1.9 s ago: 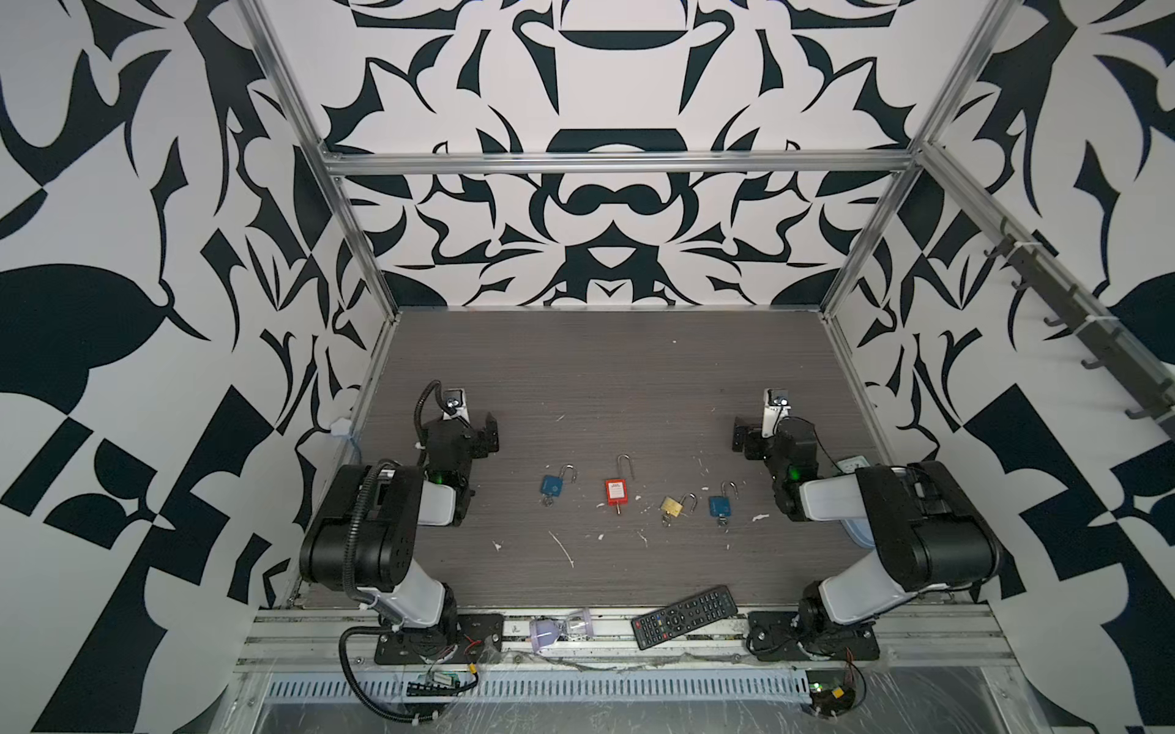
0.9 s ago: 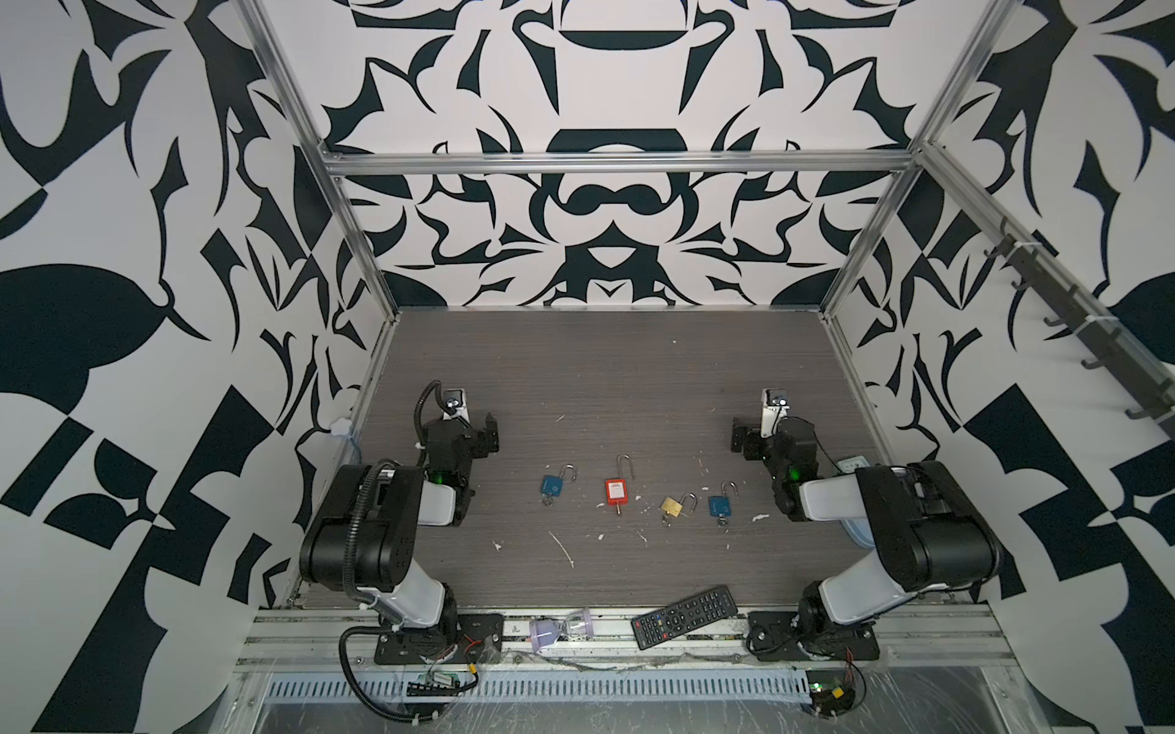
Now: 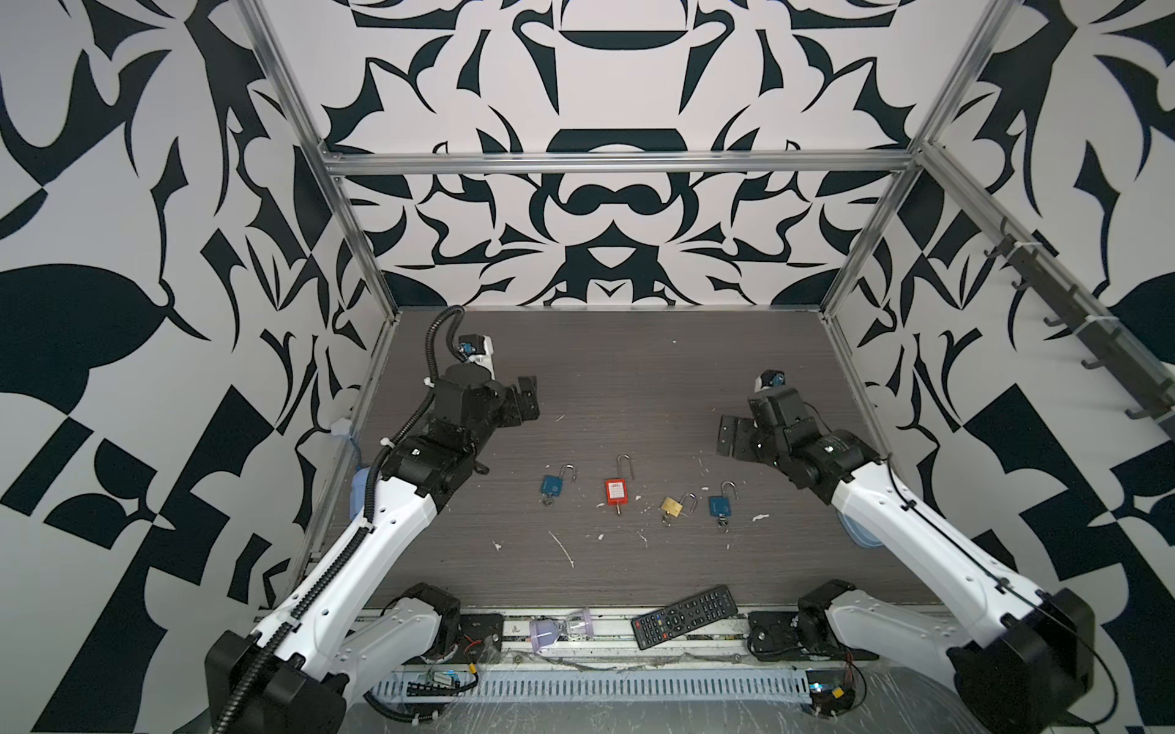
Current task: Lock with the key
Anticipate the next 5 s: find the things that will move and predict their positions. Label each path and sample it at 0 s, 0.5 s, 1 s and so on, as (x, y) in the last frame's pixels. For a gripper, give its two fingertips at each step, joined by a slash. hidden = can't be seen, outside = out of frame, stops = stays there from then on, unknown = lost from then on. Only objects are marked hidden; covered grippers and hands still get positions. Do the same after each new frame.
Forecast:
blue padlock: (722, 503) hidden hidden hidden hidden hidden hidden hidden hidden (654, 464) hidden
robot's left gripper: (484, 383)/(535, 378) (521, 479)/(566, 474) (533, 490)/(576, 484) (541, 484)/(582, 477) (544, 486)/(585, 480) (546, 486)/(587, 480) (548, 484)/(588, 478) (556, 472)/(594, 467) (565, 471)/(601, 466) (588, 472)/(616, 466) (610, 481)/(632, 477)
robot's right gripper: (723, 428)/(774, 435) (716, 491)/(767, 500) (715, 506)/(747, 511) (705, 506)/(734, 508) (711, 503)/(739, 507) (710, 506)/(735, 509) (712, 506)/(730, 507) (699, 473)/(717, 471) (656, 472)/(671, 466) (636, 488)/(648, 476) (627, 489)/(639, 475)

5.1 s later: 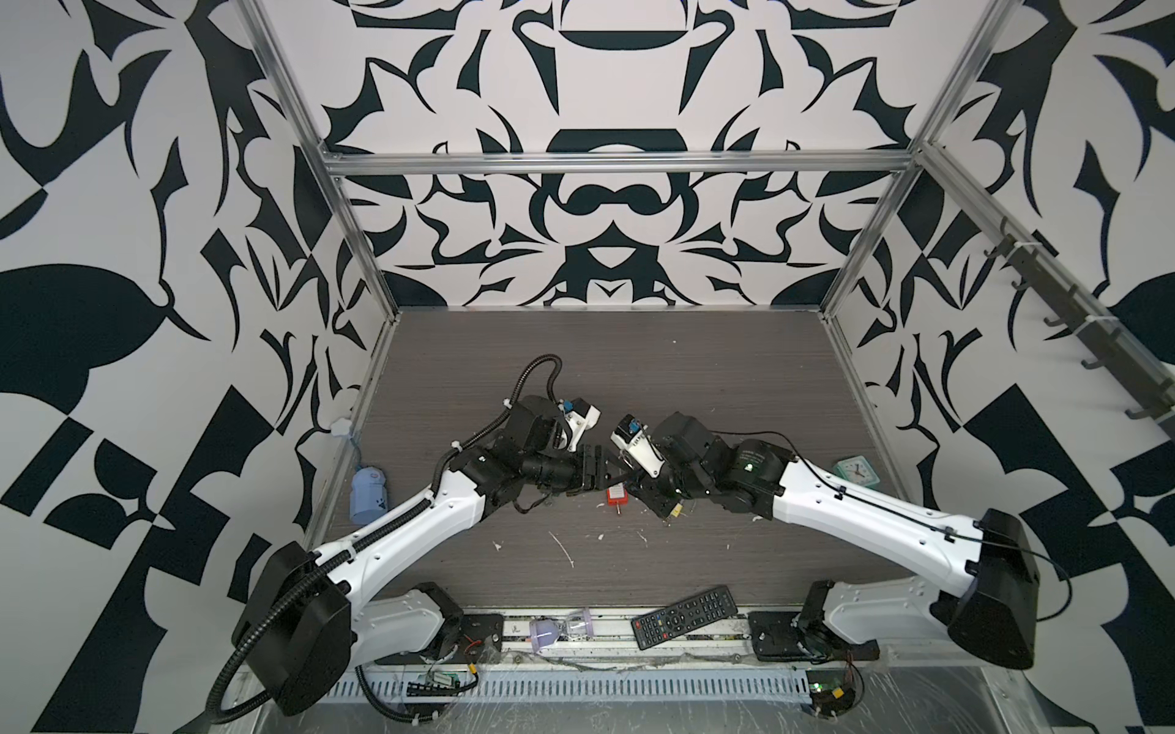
blue padlock: hidden hidden hidden hidden (591, 433) (600, 426) (599, 420) (599, 422) (599, 422) (615, 439) (611, 442)
robot's left gripper: (612, 480)/(633, 476) (622, 480)/(634, 477) (634, 486)/(639, 484) (625, 479)/(630, 477) (594, 431)/(597, 430) (603, 422)/(604, 421) (602, 416)/(603, 415) (604, 417)/(604, 416) (601, 411)/(603, 407) (551, 376)/(579, 388) (585, 415)/(598, 424)
robot's right gripper: (627, 489)/(639, 474) (619, 491)/(630, 475) (624, 494)/(635, 479) (617, 490)/(642, 461) (636, 405)/(650, 406) (622, 406)/(629, 410) (615, 416)/(620, 419) (608, 421)/(610, 423) (608, 420)/(609, 421) (624, 438)/(625, 440) (621, 439)/(621, 443)

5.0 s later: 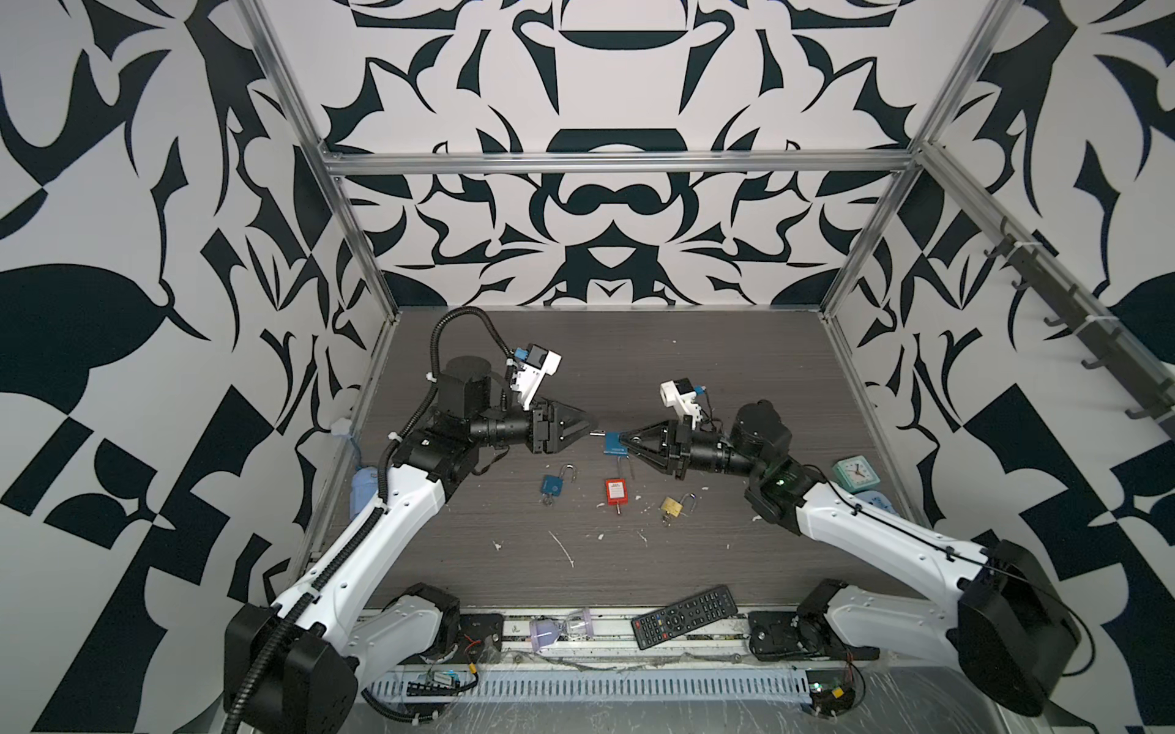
robot's left gripper: (585, 415)/(598, 424) (592, 432)/(601, 436) (593, 433)/(598, 434) (602, 437)/(603, 438) (613, 438)/(615, 438) (617, 436)/(619, 436) (617, 429)/(619, 428) (617, 427)/(619, 426) (604, 427)/(623, 428) (618, 429)/(626, 428) (627, 434)/(633, 432)

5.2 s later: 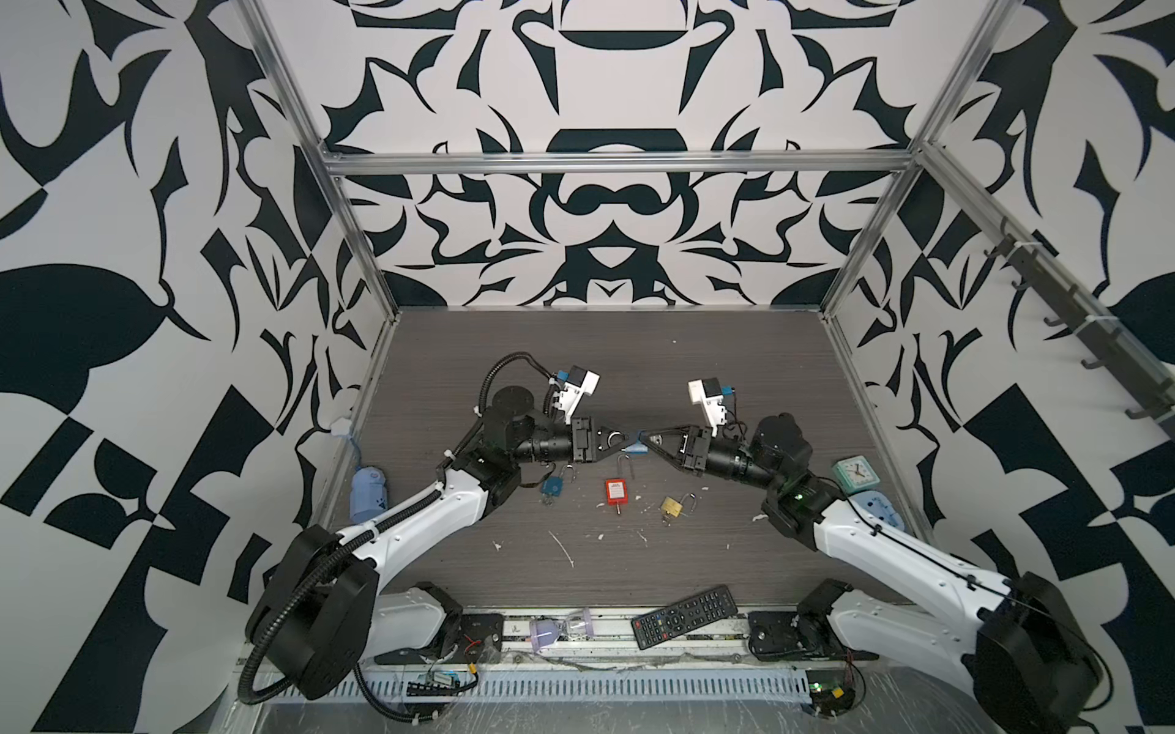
small silver key: (654, 440) (649, 440) (644, 439) (642, 441) (645, 448) (648, 442) (650, 440) (651, 441) (651, 442) (660, 436) (694, 426)
robot's right gripper: (642, 436)/(642, 437) (643, 433)/(644, 434) (655, 432)/(663, 438) (661, 443)/(671, 443) (652, 436)/(654, 435) (651, 440)/(652, 440) (650, 440)/(650, 440) (649, 441)/(649, 440) (649, 443)/(649, 443) (658, 442)/(658, 442) (712, 419)/(712, 419)

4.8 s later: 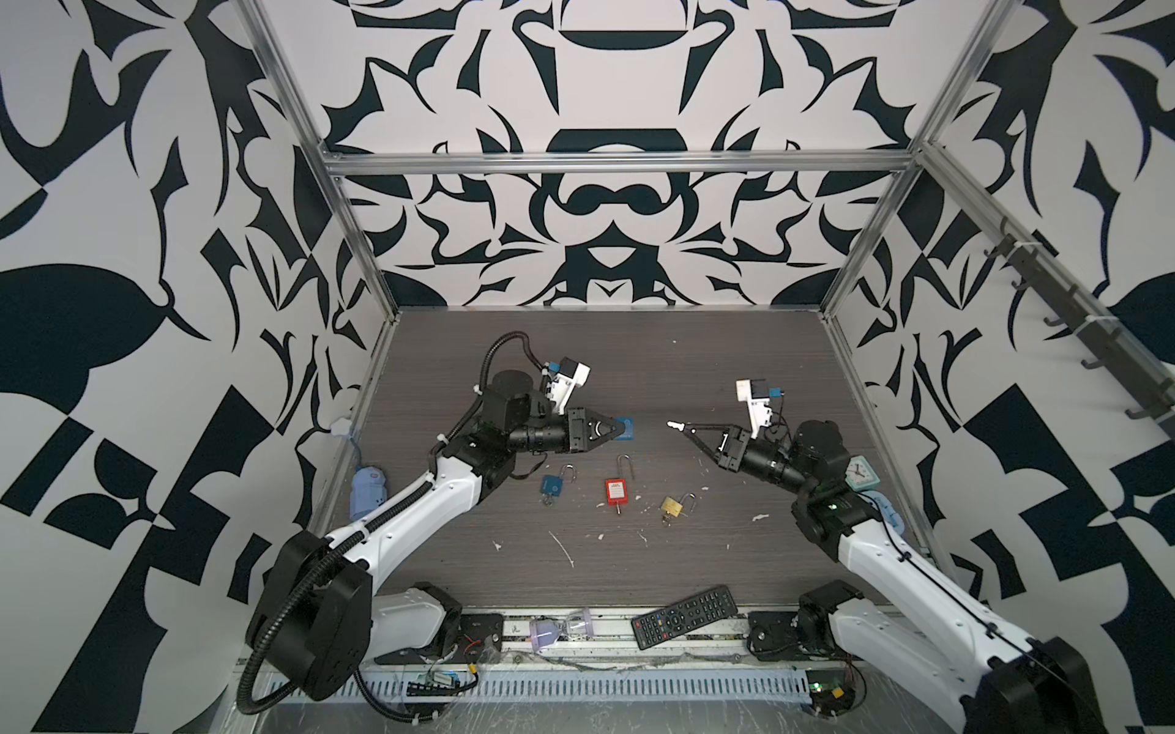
blue padlock: (619, 429) (637, 441) (648, 447) (650, 446) (654, 443) (676, 426) (699, 437) (694, 440) stops
small silver key: (676, 426) (717, 427) stops
robot's left gripper: (621, 429)/(623, 429) (640, 444)/(643, 444) (648, 447)/(651, 446) (649, 447)/(652, 446) (653, 447)/(656, 446) (674, 428)/(677, 429) (697, 435)/(700, 435) (693, 440)/(697, 440) (688, 438)/(699, 438) (674, 405)/(702, 404) (631, 375)/(669, 377)
robot's right gripper: (683, 428)/(684, 428) (717, 429)/(718, 430) (723, 432)/(723, 433) (725, 430)/(728, 434) (706, 400)/(711, 409) (716, 416)/(722, 423) (729, 450)/(738, 459) (731, 452)/(740, 461) (729, 454)/(740, 464) (729, 455)/(739, 465) (714, 472)/(734, 481)

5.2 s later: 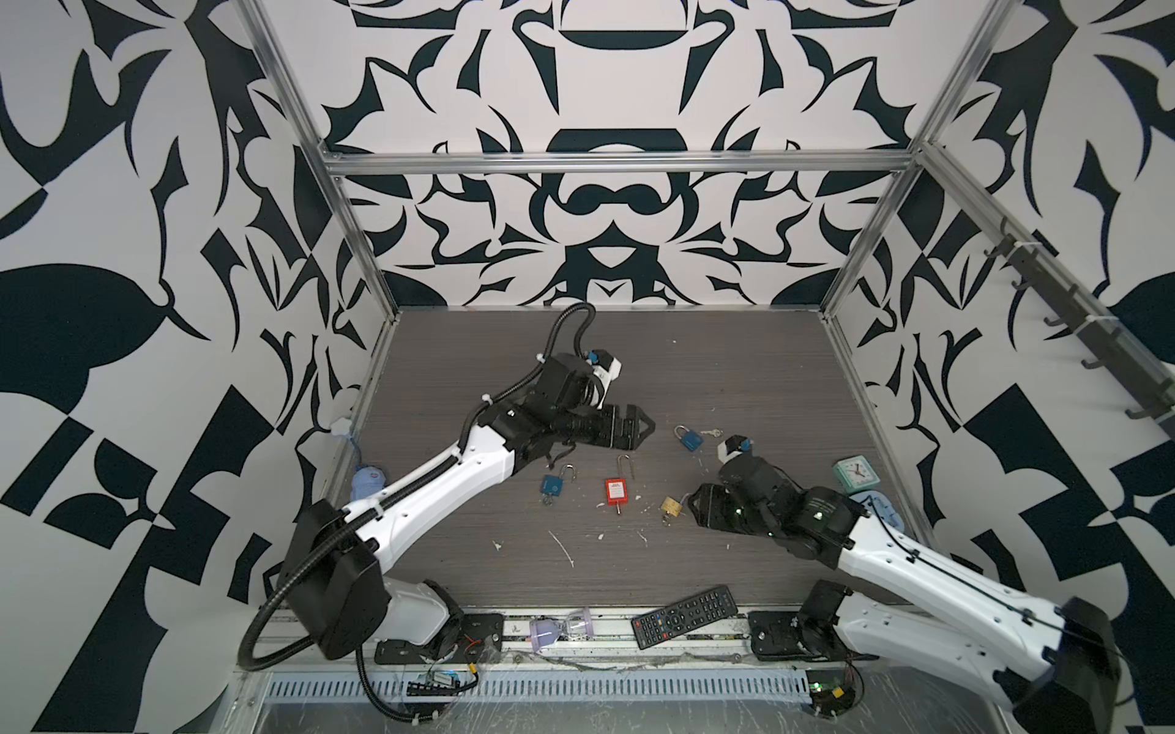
robot's left gripper: (613, 419)/(654, 425) (562, 477)/(603, 486) (566, 496)/(605, 502) (569, 500)/(608, 502) (581, 497)/(619, 502) (585, 493)/(621, 498) (585, 493)/(621, 499) (582, 498)/(618, 503) (582, 499)/(618, 504) (575, 496)/(612, 501) (581, 482)/(617, 485)
robot's right gripper: (691, 500)/(715, 505) (669, 500)/(697, 503) (660, 503)/(690, 509) (663, 502)/(693, 511) (667, 497)/(693, 511) (663, 501)/(685, 511) (660, 501)/(681, 509) (660, 509)/(681, 514) (662, 510)/(679, 513) (663, 501)/(679, 499) (642, 496)/(656, 489)

